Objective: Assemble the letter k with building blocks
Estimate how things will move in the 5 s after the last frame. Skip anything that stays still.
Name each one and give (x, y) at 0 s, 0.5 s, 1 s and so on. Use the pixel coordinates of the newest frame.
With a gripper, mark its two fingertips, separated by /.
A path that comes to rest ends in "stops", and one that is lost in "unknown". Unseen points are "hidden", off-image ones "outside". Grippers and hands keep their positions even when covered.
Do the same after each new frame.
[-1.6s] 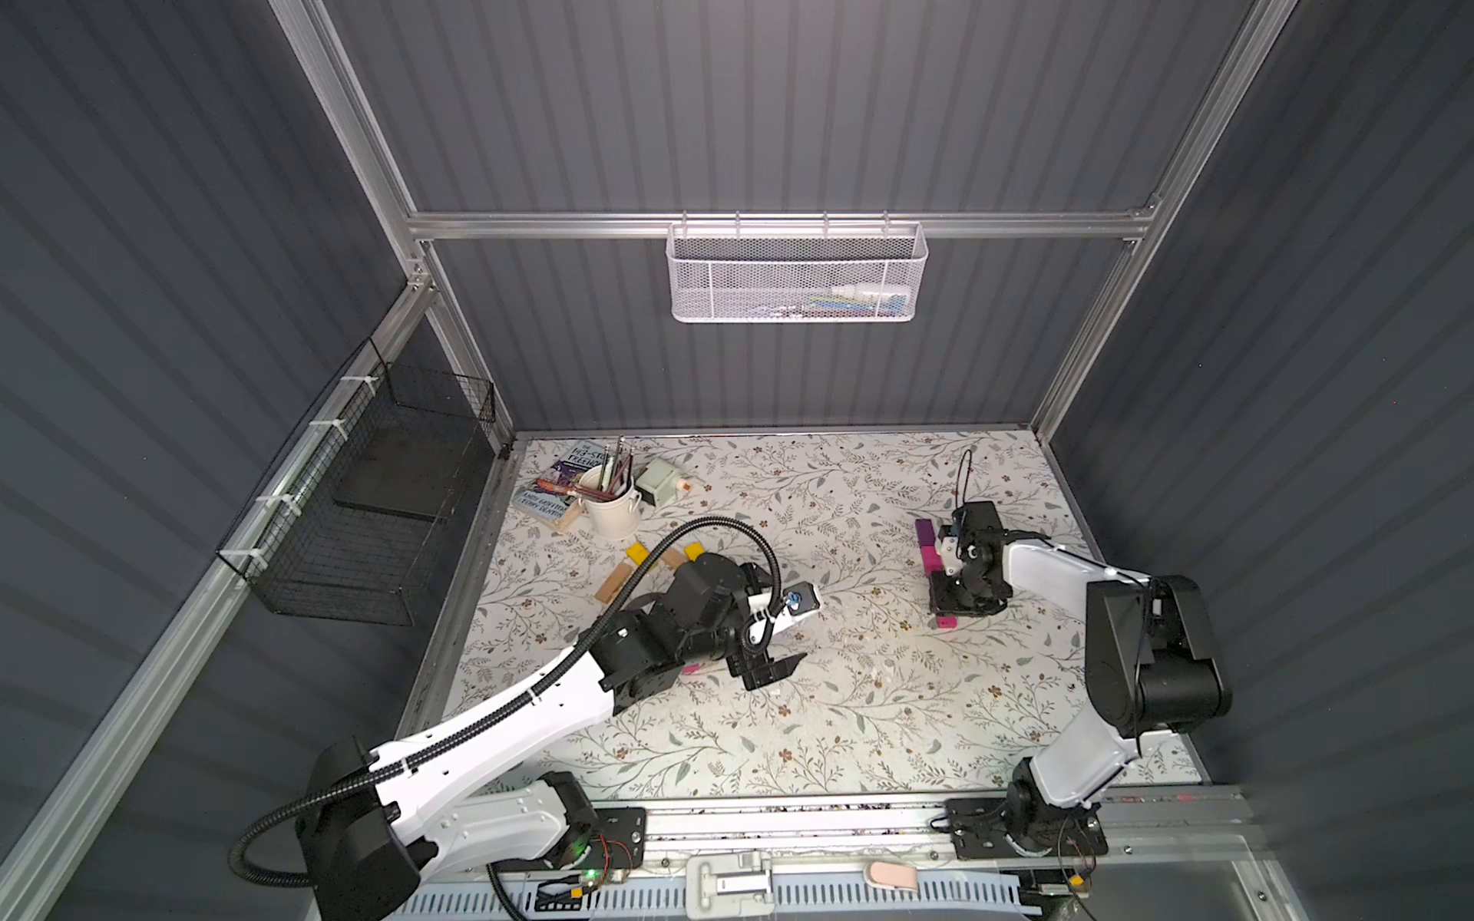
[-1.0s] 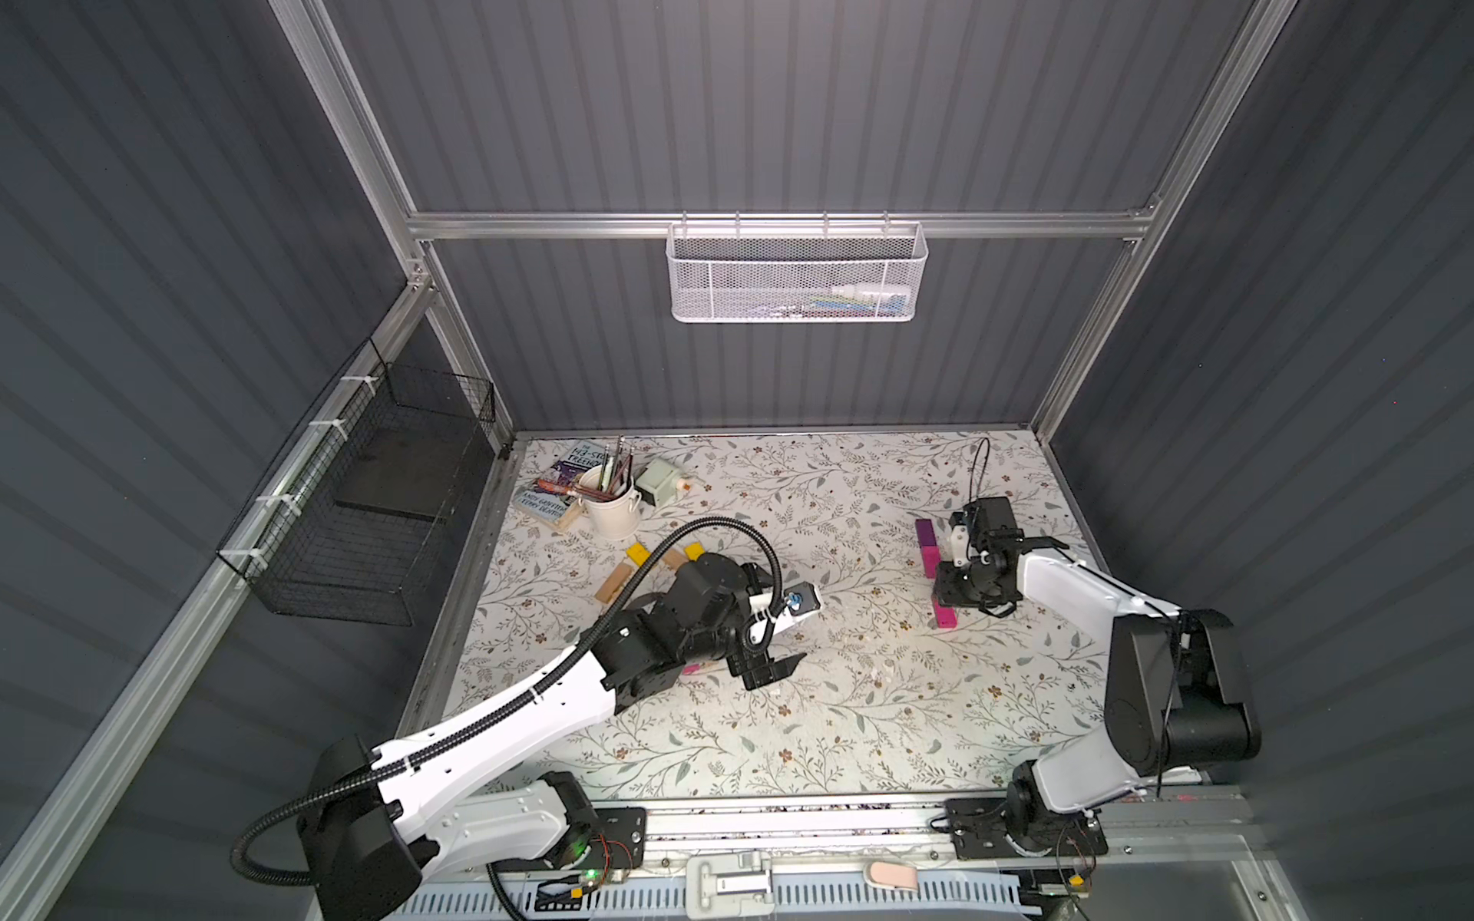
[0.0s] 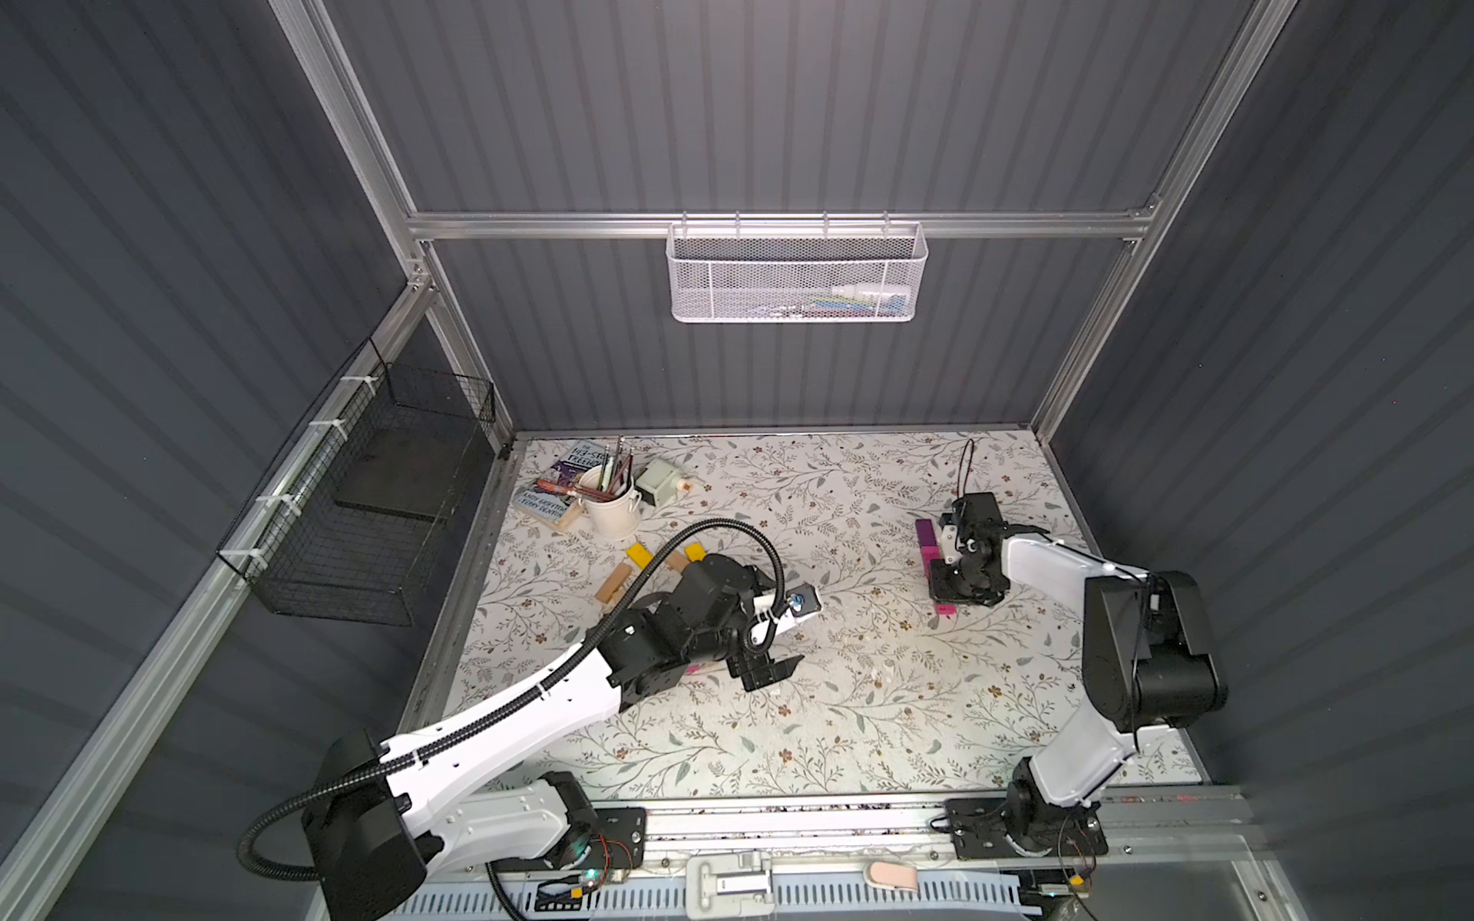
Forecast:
robot's left gripper: (778, 589)/(800, 657) (777, 589)/(800, 656) (777, 589)/(800, 656) (778, 591)/(800, 657) (777, 591)/(800, 657) (777, 590)/(799, 657) (777, 590)/(799, 656) (767, 582)/(796, 644) (688, 553)/(732, 556) (651, 600)/(679, 593) (675, 648)/(704, 644)
robot's right gripper: (931, 595)/(949, 595) (926, 592)/(947, 593) (933, 581)/(956, 583) (930, 590)/(951, 592) (929, 590)/(947, 591) (927, 590)/(946, 592) (926, 590)/(946, 591) (926, 564)/(959, 568) (886, 545)/(931, 551) (832, 595)/(885, 586) (827, 588)/(881, 579)

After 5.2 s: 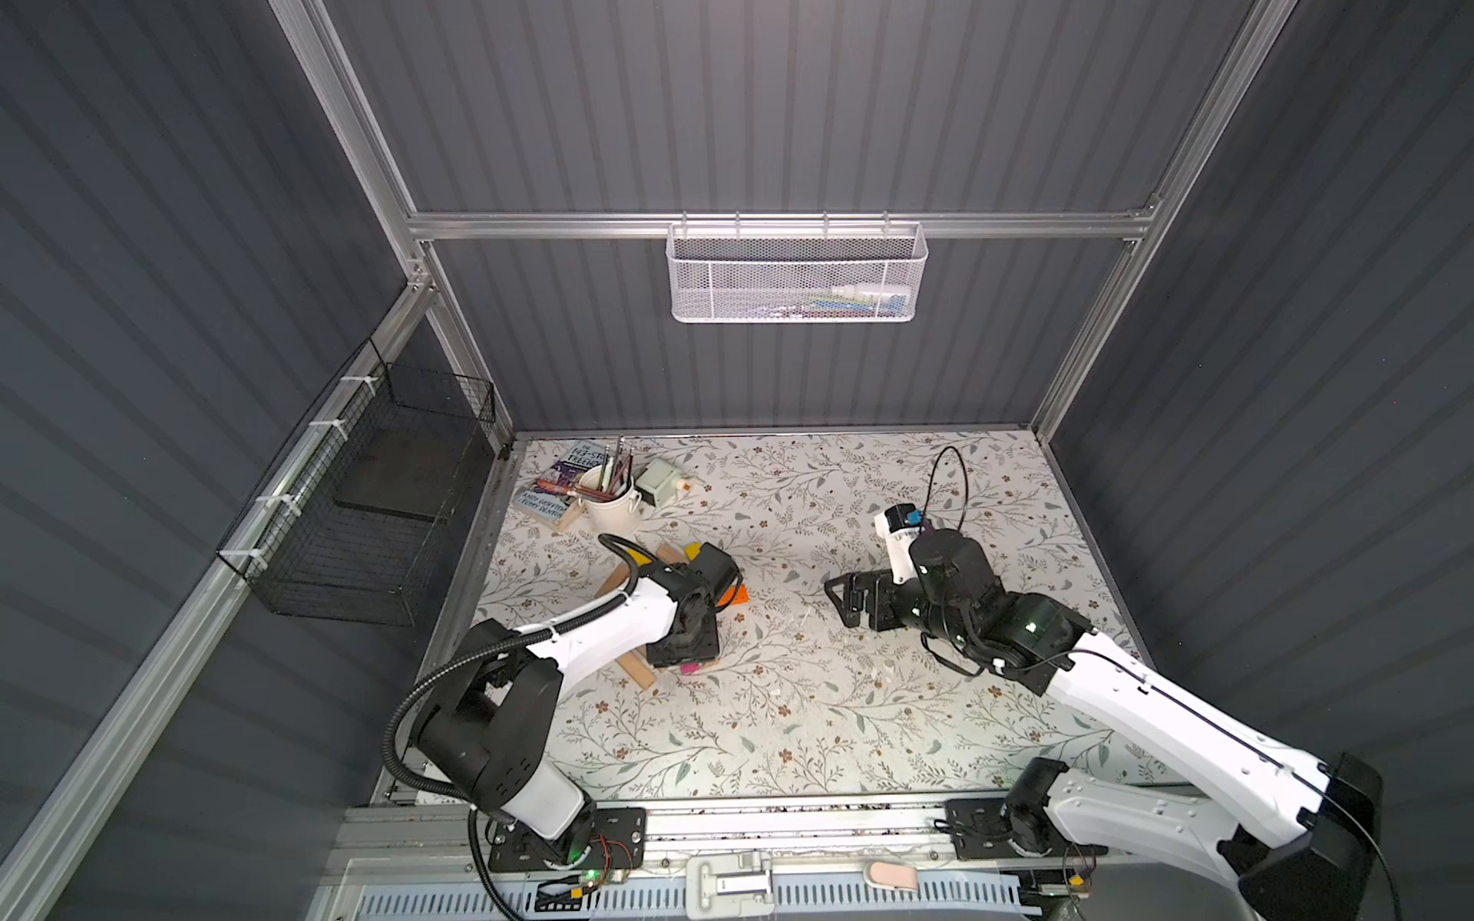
magenta block: (686, 654) (686, 654) hidden hidden hidden hidden hidden (848, 589) stops
robot's left gripper: (672, 657)/(700, 653) (678, 660)/(699, 658) (677, 665)/(696, 663) (699, 630)/(717, 627) (820, 595)/(836, 598) (838, 593)/(859, 597) (805, 586)/(831, 590) (723, 587)/(759, 609) (701, 602)/(738, 642) (701, 604)/(739, 651) (702, 605)/(742, 658)
robot's right gripper: (827, 586)/(880, 579) (826, 585)/(880, 581) (825, 586)/(878, 582) (845, 571)/(899, 573) (928, 569)/(983, 590) (934, 581)/(990, 605) (912, 567)/(958, 586) (843, 567)/(877, 574) (832, 581)/(861, 584) stops

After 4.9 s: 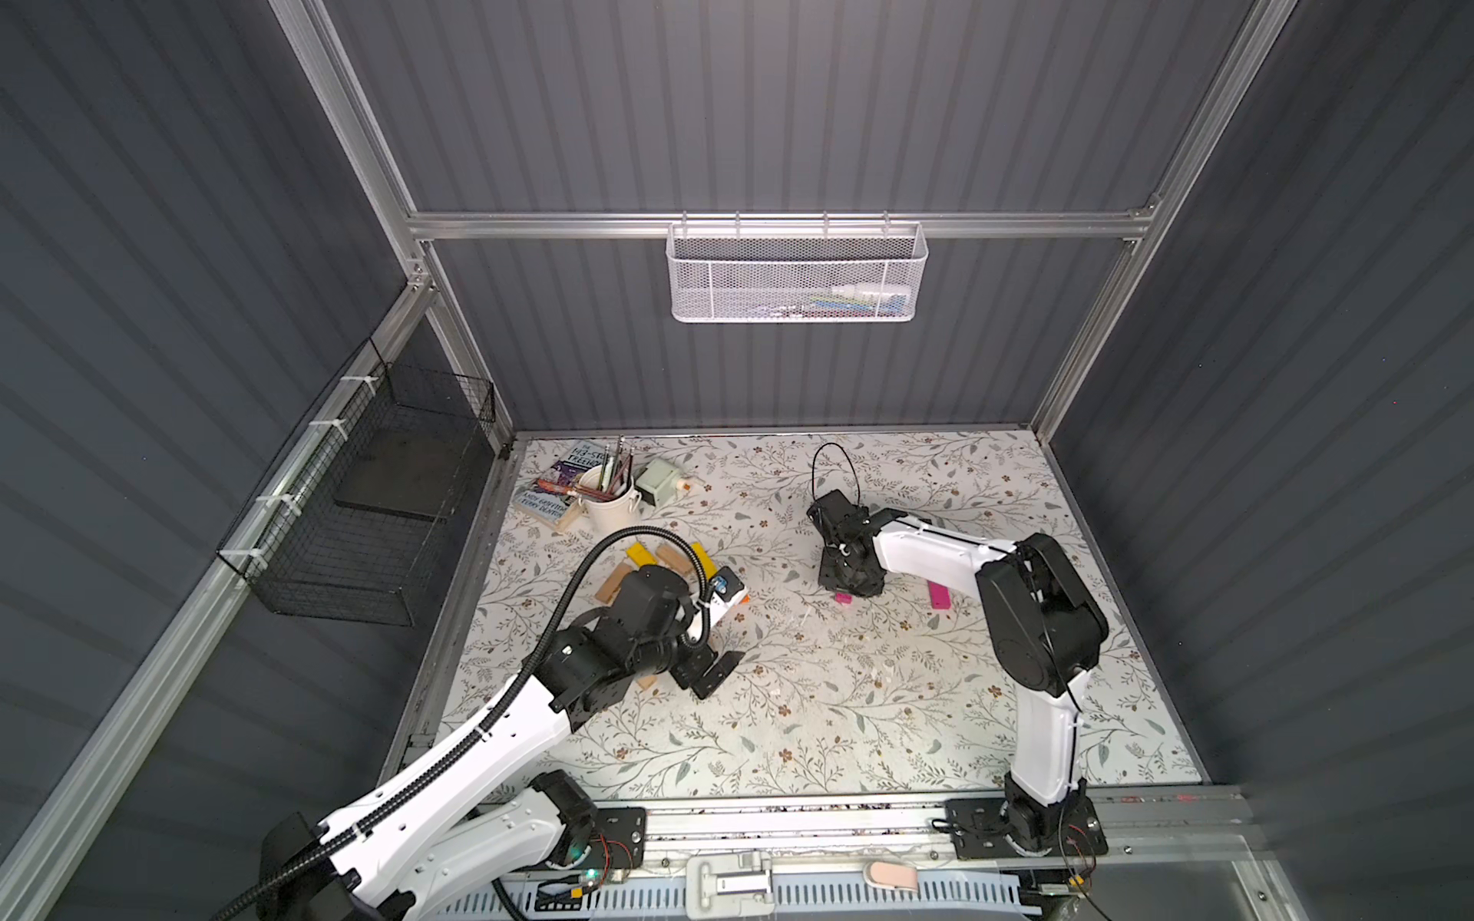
magenta block: (845, 587) (890, 571) (934, 554) (967, 542) (958, 547) stops
robot's left gripper: (700, 604)/(741, 656) (755, 590)/(786, 650) (808, 561)/(832, 625) (794, 568)/(814, 637) (791, 572)/(809, 642) (791, 572)/(809, 642) (790, 571)/(808, 641) (790, 571)/(808, 641) (789, 571)/(808, 641) (784, 565)/(806, 632) (690, 523)/(726, 533)
robot's right gripper: (836, 582)/(853, 585) (918, 531)/(934, 540) (977, 537)/(990, 548) (962, 535)/(974, 547) (952, 538)/(966, 553) (950, 537)/(968, 554) (950, 536)/(967, 552) (947, 538)/(962, 552) (945, 538)/(961, 552) (949, 528)/(970, 547) (903, 520)/(940, 541)

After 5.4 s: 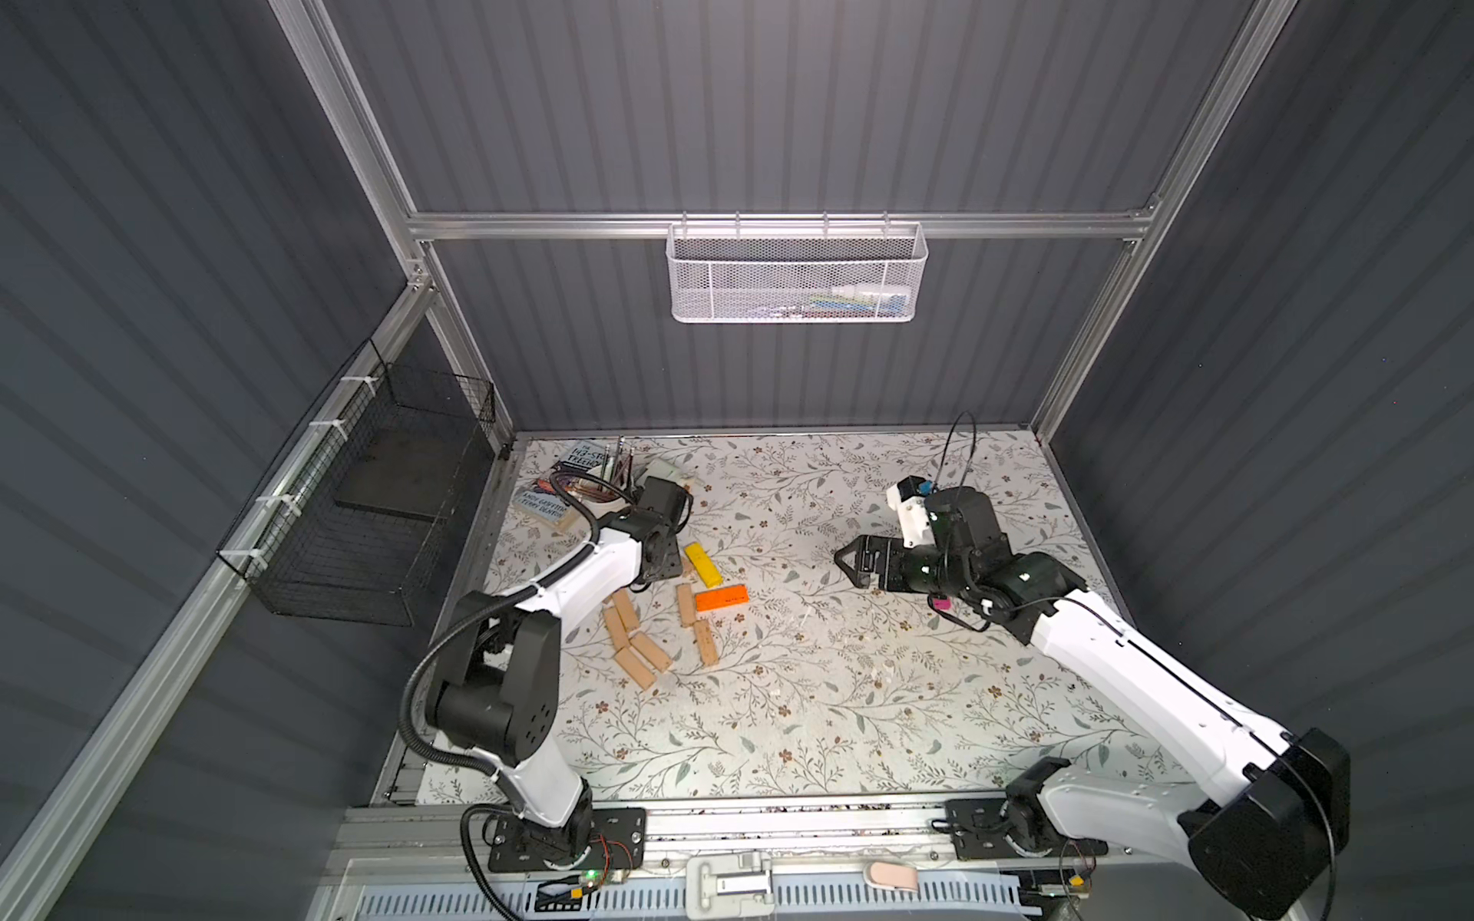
robot's left gripper: (630, 569)/(662, 562) (623, 570)/(649, 562) (631, 563)/(655, 556) (637, 563)/(652, 558) (664, 546)/(680, 542) (832, 581)/(849, 586) (848, 589)/(867, 595) (839, 586)/(862, 594) (765, 548)/(787, 559) (736, 591)/(764, 644) (735, 596)/(760, 662)
robot's right gripper: (837, 557)/(885, 562) (842, 551)/(893, 554) (844, 549)/(896, 552) (845, 549)/(896, 552) (851, 542)/(904, 550) (946, 530)/(993, 563) (953, 539)/(1000, 573) (951, 541)/(998, 574) (884, 552)/(926, 566) (847, 583)/(881, 588) (834, 578)/(862, 582)

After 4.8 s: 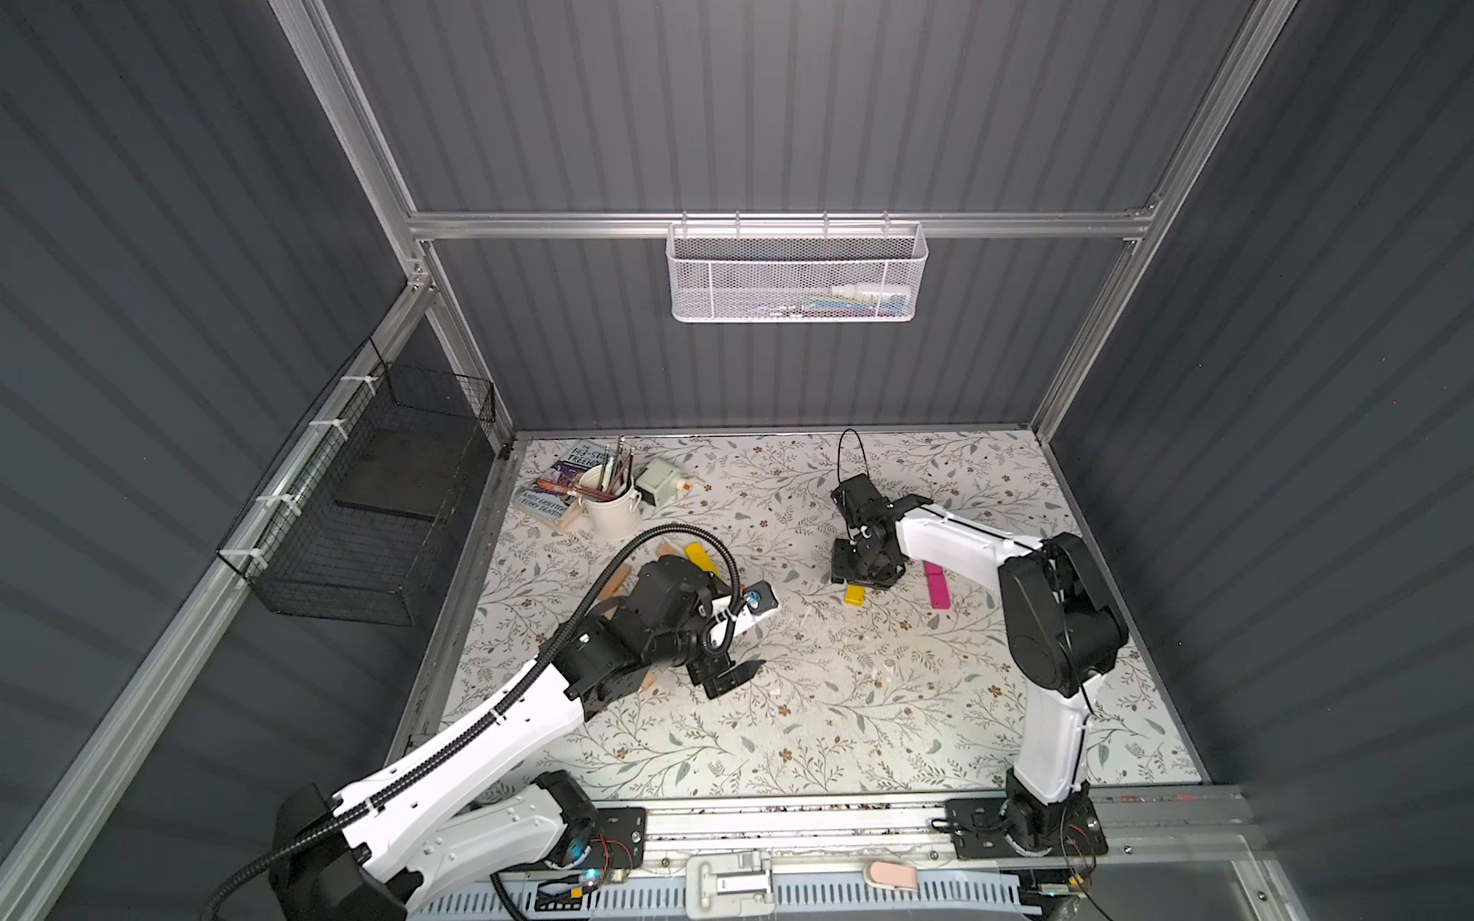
short yellow block: (854, 589) (854, 589) (854, 589) (865, 587) (918, 576) (971, 564) (988, 571) (980, 590) stops
robot's right gripper: (835, 578)/(863, 582) (838, 577)/(867, 580) (841, 579)/(868, 583) (846, 585)/(862, 587) (892, 529)/(909, 526) (974, 547)/(989, 537) (969, 589)/(978, 579) (965, 595)/(974, 584) (974, 591)/(989, 574) (978, 608)/(991, 592) (976, 608)/(986, 594)

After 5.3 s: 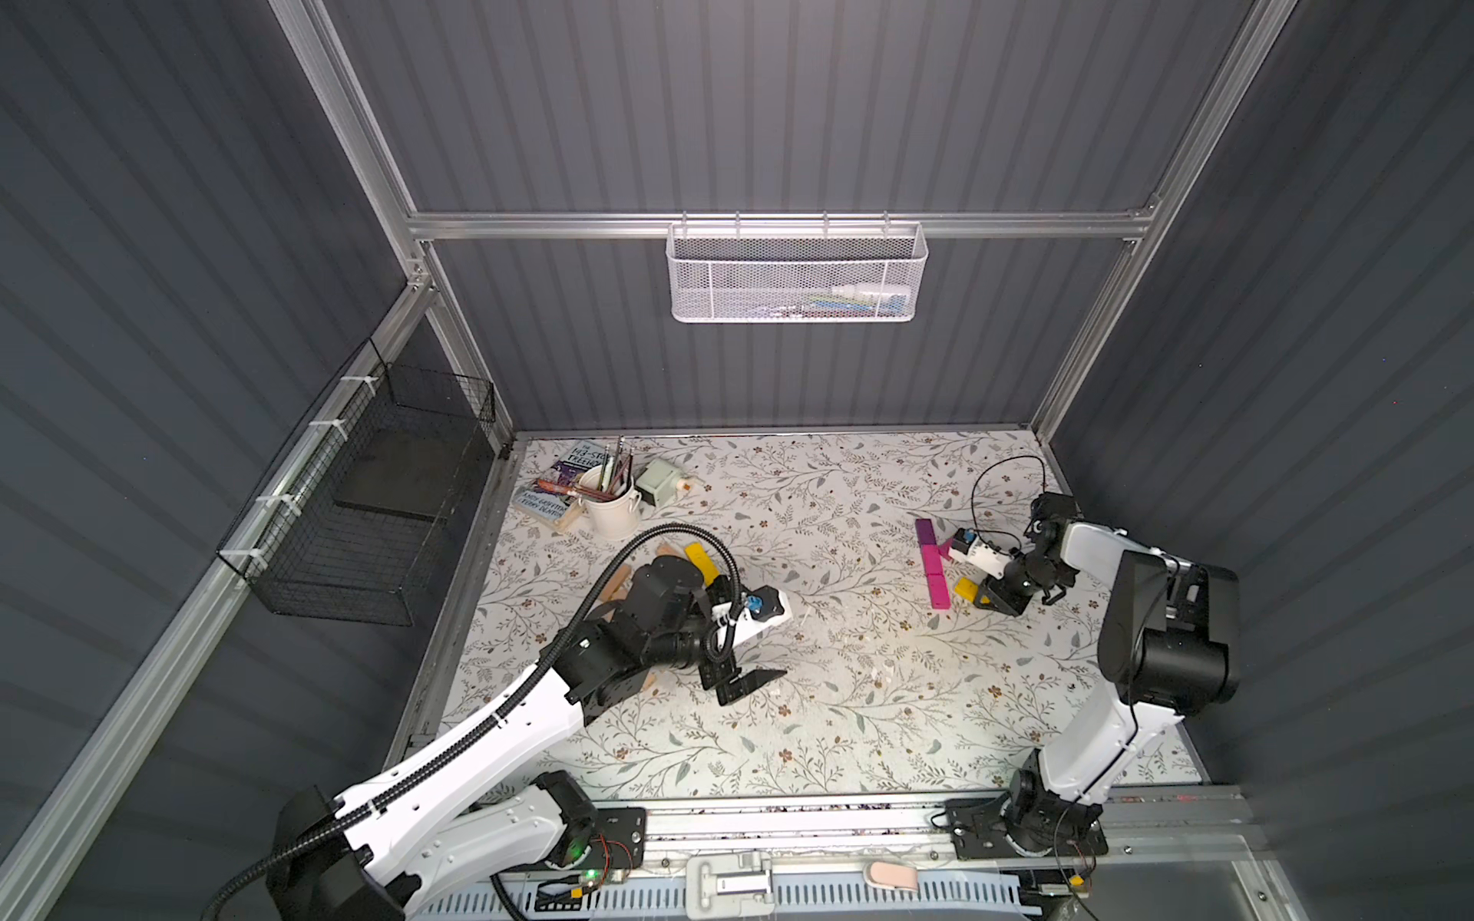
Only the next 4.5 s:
robot's left gripper: (763, 603)/(783, 673) (763, 604)/(783, 673) (763, 603)/(783, 673) (763, 604)/(783, 673) (764, 604)/(783, 673) (762, 603)/(783, 672) (762, 602)/(782, 671) (751, 592)/(777, 658) (698, 559)/(738, 575) (694, 571)/(721, 565)
robot's right gripper: (975, 606)/(983, 593) (972, 599)/(979, 587) (969, 590)/(976, 579) (967, 587)/(974, 576) (965, 586)/(971, 574) (963, 585)/(971, 573) (963, 587)/(971, 572) (963, 540)/(982, 522) (900, 521)/(933, 525) (872, 555)/(910, 560)

